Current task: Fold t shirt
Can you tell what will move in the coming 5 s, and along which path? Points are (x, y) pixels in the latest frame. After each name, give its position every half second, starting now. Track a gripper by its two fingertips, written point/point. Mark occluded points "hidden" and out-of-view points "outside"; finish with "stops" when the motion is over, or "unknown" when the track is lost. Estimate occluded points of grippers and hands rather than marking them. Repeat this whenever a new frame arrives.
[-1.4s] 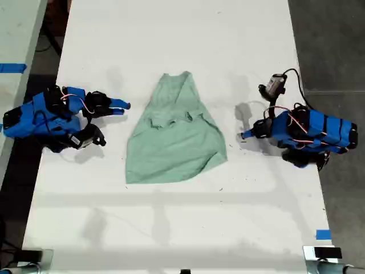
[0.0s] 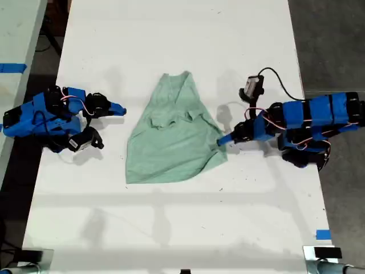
green t-shirt: (173, 138) (175, 139) (177, 140) (173, 141) (168, 141) (164, 142) stops
robot's right gripper: (235, 141)/(223, 141) (228, 152)/(216, 152) (225, 153)/(223, 153) (192, 152)/(190, 152) (179, 158)/(178, 159) (176, 155)/(162, 161) (218, 135)/(211, 135) (242, 142)/(240, 142) (244, 137)/(242, 137) stops

